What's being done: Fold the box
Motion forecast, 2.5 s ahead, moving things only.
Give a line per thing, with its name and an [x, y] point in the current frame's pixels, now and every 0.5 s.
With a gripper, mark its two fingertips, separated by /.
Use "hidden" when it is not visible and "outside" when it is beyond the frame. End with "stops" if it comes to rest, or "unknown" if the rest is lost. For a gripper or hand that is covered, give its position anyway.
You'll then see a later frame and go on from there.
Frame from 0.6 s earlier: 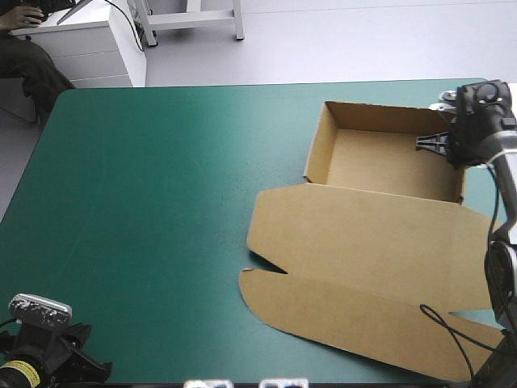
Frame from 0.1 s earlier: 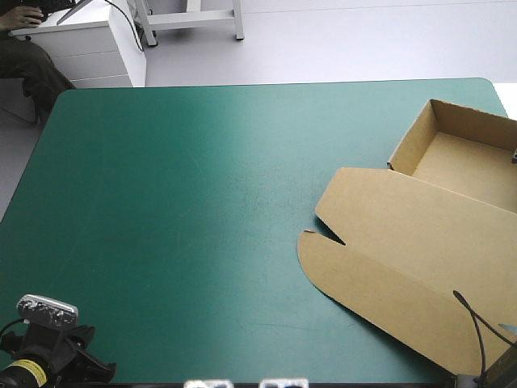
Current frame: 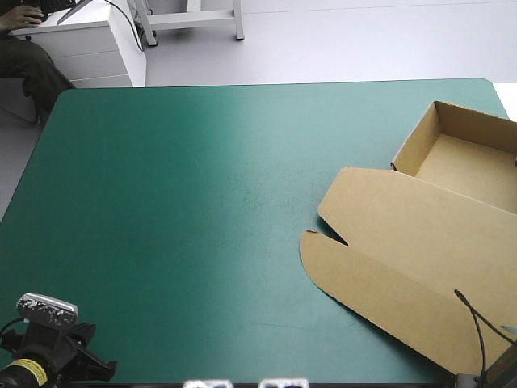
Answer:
right gripper: [515, 164]/[515, 159] [507, 167]/[511, 160] outside outside [443, 248]/[447, 236] [420, 332]/[453, 312]

